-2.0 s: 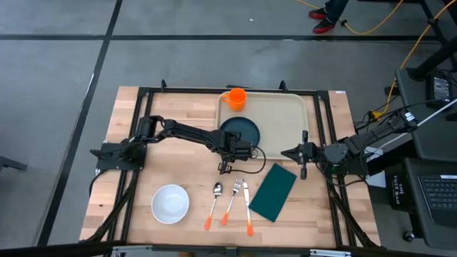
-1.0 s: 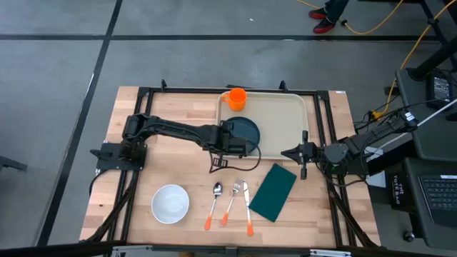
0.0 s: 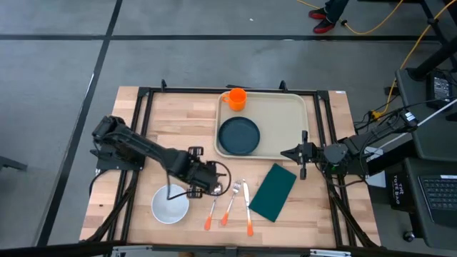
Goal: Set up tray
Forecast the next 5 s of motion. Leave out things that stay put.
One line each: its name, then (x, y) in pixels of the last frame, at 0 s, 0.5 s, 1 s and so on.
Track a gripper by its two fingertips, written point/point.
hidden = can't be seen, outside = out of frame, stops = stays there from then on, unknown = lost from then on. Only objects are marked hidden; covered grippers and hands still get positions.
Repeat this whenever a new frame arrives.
white bowl: (170, 204) (170, 204) (170, 204) (170, 204) (170, 204) (170, 204) (170, 204) (171, 204) (171, 203) (175, 198) (181, 191)
robot's left gripper: (202, 173)/(202, 173) (187, 193)/(187, 193) (174, 210)/(174, 210) (170, 214)/(170, 214) (172, 210)/(172, 215) (176, 216)/(176, 224) (176, 217)/(176, 225) (176, 218)/(176, 225) (177, 218)/(177, 223) (177, 220)/(177, 220) (178, 217)/(178, 217)

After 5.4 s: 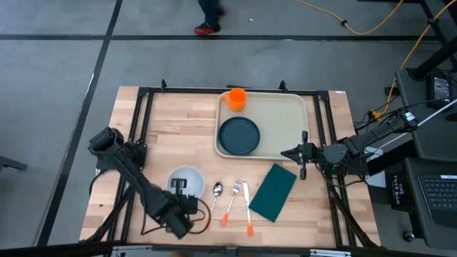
white bowl: (186, 185) (195, 170) (204, 155) (213, 140) (216, 130) (220, 121) (226, 116) (234, 124) (237, 127) (239, 129) (240, 130)
robot's left gripper: (185, 204)/(185, 204) (193, 187)/(193, 187) (200, 172)/(200, 172) (206, 156)/(206, 157) (210, 143)/(210, 143) (214, 136)/(214, 136) (220, 131)/(220, 131) (227, 138)/(227, 138) (229, 141)/(229, 142) (231, 144)/(231, 144) (233, 143)/(232, 143)

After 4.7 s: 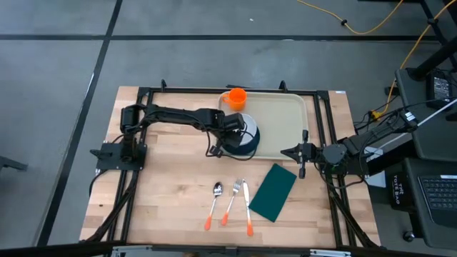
robot's left gripper: (233, 143)/(233, 143) (233, 143)/(232, 143) (233, 140)/(232, 143) (235, 139)/(233, 142) (225, 131)/(225, 131) (212, 152)/(212, 152) (209, 166)/(209, 166) (213, 171)/(213, 171) stops
robot's right gripper: (281, 152)/(281, 152) (281, 152)/(281, 152) (281, 152)/(281, 152) (281, 153)/(281, 152) (281, 158)/(281, 158) (280, 158)/(280, 158) (277, 159)/(277, 159) (271, 175)/(271, 174) (273, 205)/(273, 204) (280, 217)/(280, 216) (280, 227)/(280, 219)

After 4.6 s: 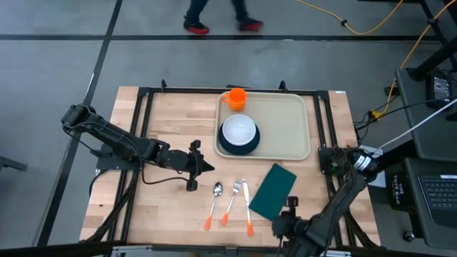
dark green napkin: (273, 192) (273, 192) (273, 192) (273, 192) (273, 192) (273, 192) (273, 192) (273, 192) (273, 192) (275, 189) (282, 184)
robot's right gripper: (279, 217)/(279, 216) (279, 230)/(279, 221) (274, 229)/(275, 220) (275, 228)/(276, 219) (275, 226)/(275, 217) (273, 224)/(272, 215) (275, 220)/(273, 212) (273, 219)/(272, 211) (272, 218)/(272, 213) (272, 215)/(272, 214) (283, 203)/(283, 202)

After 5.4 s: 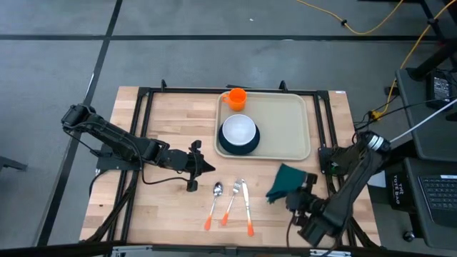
dark green napkin: (288, 182) (288, 170) (288, 158) (288, 146) (290, 126) (284, 117) (283, 109) (282, 110) (281, 112) (280, 113) (279, 116)
robot's left gripper: (215, 169)/(215, 169) (215, 169)/(215, 169) (216, 164)/(216, 165) (215, 148)/(215, 149) (214, 141)/(214, 142) stops
robot's right gripper: (291, 190)/(292, 190) (297, 176)/(297, 175) (295, 161)/(295, 160) (296, 140)/(297, 139) (300, 120)/(300, 120) (292, 112)/(292, 111) (289, 102)/(290, 101) (288, 91)/(288, 90) (282, 102)/(283, 102) (285, 112)/(285, 112) (283, 120)/(283, 119)

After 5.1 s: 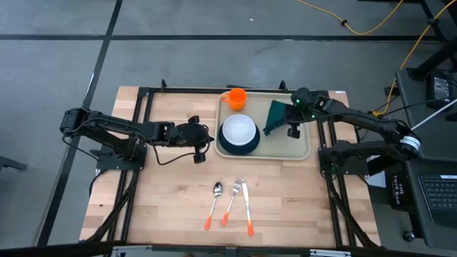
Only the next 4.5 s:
robot's right gripper: (282, 120)/(283, 120) (286, 125)/(286, 124) (287, 131)/(287, 130) (291, 134)/(291, 133) (290, 135)/(291, 132) (290, 135)/(291, 132) (291, 138)/(292, 131) (287, 125)/(287, 122) (281, 130)/(281, 129) (266, 146)/(266, 145)

